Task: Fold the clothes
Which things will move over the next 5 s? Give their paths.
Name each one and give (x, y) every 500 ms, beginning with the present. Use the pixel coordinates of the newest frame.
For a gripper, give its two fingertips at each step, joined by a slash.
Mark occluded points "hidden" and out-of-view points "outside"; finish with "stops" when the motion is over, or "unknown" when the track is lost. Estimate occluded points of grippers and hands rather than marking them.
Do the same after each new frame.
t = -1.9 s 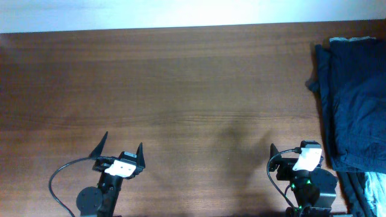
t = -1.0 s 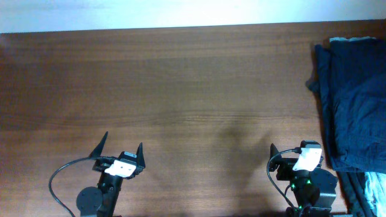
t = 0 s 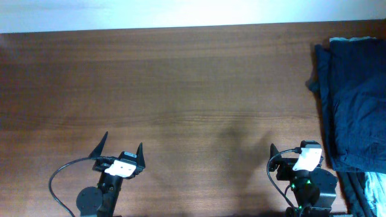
robot's left gripper: (107, 133)/(138, 143) (107, 133)/(138, 143) (107, 133)/(138, 143) (107, 133)/(138, 143) (107, 133)/(138, 143) (107, 133)/(138, 143) (110, 131)/(141, 143) (112, 131)/(145, 146) (104, 101)/(138, 115) (119, 97)/(148, 109) (109, 92)/(139, 95)
robot's right gripper: (272, 145)/(302, 146) (272, 145)/(302, 146) (272, 145)/(302, 146) (272, 145)/(302, 146) (273, 145)/(302, 146) (273, 144)/(302, 146) (267, 144)/(295, 142) (265, 140)/(294, 133) (269, 122)/(297, 121) (286, 112)/(312, 123) (342, 133)/(354, 157)

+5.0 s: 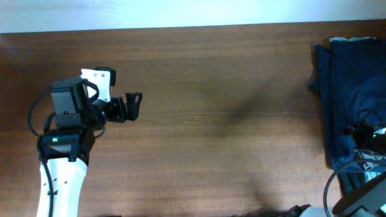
navy blue shorts: (358, 104) (358, 104) (358, 104) (358, 104) (358, 104) (343, 101) (281, 96) (224, 93) (224, 93) (224, 93) (204, 91)
robot's left gripper: (109, 92)/(139, 95) (110, 94)/(139, 96) (110, 94)/(139, 96) (110, 97)/(140, 99) (110, 97)/(140, 98) (110, 96)/(140, 98) (100, 83)/(133, 88) (80, 86)/(118, 87) (117, 97)/(144, 97) (149, 111)/(161, 113) (101, 68)/(105, 67)
robot's right gripper: (342, 133)/(354, 157) (342, 151)/(351, 169) (327, 121)/(327, 121) (330, 136)/(345, 149) (343, 150)/(344, 151) (334, 106)/(334, 106) (224, 87)/(224, 87) (167, 116)/(183, 109) (252, 130)/(274, 134) (247, 139)/(269, 145) (244, 135)/(264, 141)

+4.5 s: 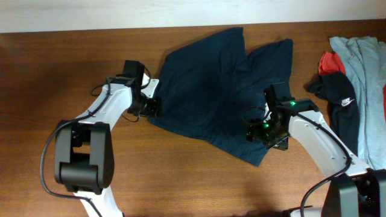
navy blue shorts: (224, 93) (204, 91) (184, 89) (173, 87) (173, 88) (161, 103) (160, 103) (158, 92) (160, 92) (157, 89) (161, 91)
robot's left gripper: (149, 111)/(161, 113) (101, 68)/(105, 67) (120, 95)/(138, 92) (145, 140)/(162, 138) (156, 149)/(156, 149) (115, 139)/(115, 139) (118, 123)/(118, 123) (122, 92)/(122, 92) (118, 82)/(118, 82) (115, 69)/(115, 69) (115, 71)/(115, 71)
robot's right gripper: (247, 139)/(269, 145) (244, 135)/(264, 141) (242, 132)/(263, 138) (241, 134)/(263, 140) (240, 130)/(262, 135) (239, 106)/(254, 108) (217, 126)/(234, 128) (178, 136)/(195, 136) (213, 135)/(237, 133) (197, 133)/(218, 144) (213, 123)/(215, 124)

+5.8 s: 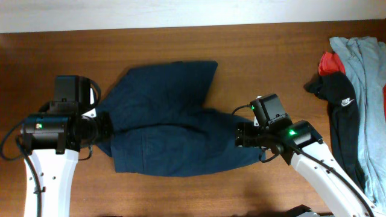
navy blue shorts: (173, 124) (173, 124) (174, 122) (175, 116) (172, 107) (170, 105) (168, 104) (171, 99) (174, 101) (173, 102) (170, 100)
robot's left gripper: (92, 134)/(106, 129) (101, 149)/(124, 143) (131, 164)/(137, 162) (133, 115)/(133, 115) (127, 101)/(127, 101) (126, 101)/(126, 101) (126, 103)/(126, 103) (111, 106)/(114, 105) (124, 125)/(136, 123) (128, 138)/(143, 137) (136, 139)/(153, 142)
robot's right gripper: (237, 133)/(263, 135) (237, 138)/(265, 140) (230, 138)/(256, 137) (230, 139)/(257, 139) (222, 162)/(248, 157) (214, 171)/(235, 166) (226, 161)/(227, 161) (248, 112)/(249, 112) (263, 105)/(264, 105) (263, 105)/(263, 105) (261, 98)/(261, 98)

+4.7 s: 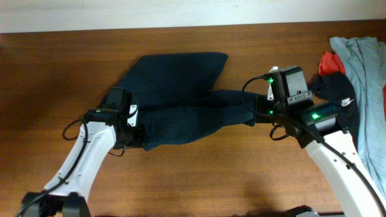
navy blue shorts: (173, 102) (169, 99) (169, 99) (175, 98) (176, 98) (176, 98) (191, 89) (193, 107) (197, 122) (192, 115) (187, 110)
robot's left gripper: (128, 142)/(144, 141) (134, 140)/(151, 144) (130, 126)/(143, 128) (120, 120)/(148, 123) (124, 118)/(153, 122) (146, 114)/(150, 117) (124, 91)/(124, 91) (105, 93)/(105, 93) (86, 86)/(86, 86) (123, 38)/(137, 42) (88, 63)/(121, 71)
robot's right gripper: (263, 105)/(263, 105) (261, 95)/(261, 95) (260, 95)/(260, 95) (271, 97)/(272, 97) (271, 99)/(271, 99) (271, 100)/(272, 100) (275, 88)/(275, 88) (297, 77)/(297, 77) (318, 80)/(318, 80) (255, 40)/(264, 41) (258, 73)/(281, 76)

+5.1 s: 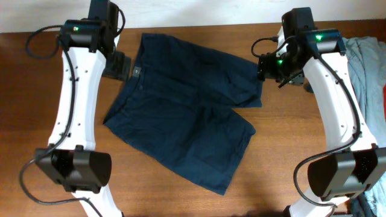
navy blue shorts: (186, 110) (186, 110) (186, 110) (180, 117) (172, 122) stops
robot's left gripper: (85, 67)/(119, 74) (72, 87)/(112, 89) (102, 120)/(130, 117) (115, 146)/(115, 146) (104, 150)/(105, 150) stops
robot's right gripper: (258, 76)/(281, 79) (245, 86)/(265, 89) (243, 102)/(266, 105) (241, 89)/(263, 92) (233, 89)/(247, 91) (232, 77)/(232, 77) (240, 55)/(254, 58) (241, 81)/(255, 86) (235, 73)/(240, 74) (216, 88)/(225, 89) (242, 79)/(250, 83)

